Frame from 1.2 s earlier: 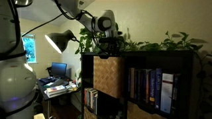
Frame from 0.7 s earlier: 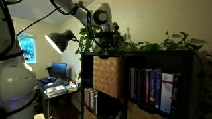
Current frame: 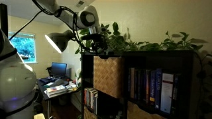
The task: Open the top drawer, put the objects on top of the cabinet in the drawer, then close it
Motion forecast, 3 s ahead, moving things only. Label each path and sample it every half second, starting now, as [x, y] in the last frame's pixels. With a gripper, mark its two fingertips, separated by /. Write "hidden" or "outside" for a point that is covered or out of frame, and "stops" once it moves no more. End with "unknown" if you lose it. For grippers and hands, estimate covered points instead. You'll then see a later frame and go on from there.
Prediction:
gripper: [105, 54]/[98, 54] [102, 59]/[98, 59] [104, 62]/[104, 62] [106, 62]/[106, 62] [108, 62]/[107, 62] [109, 63]/[108, 63] [107, 65]/[103, 65]

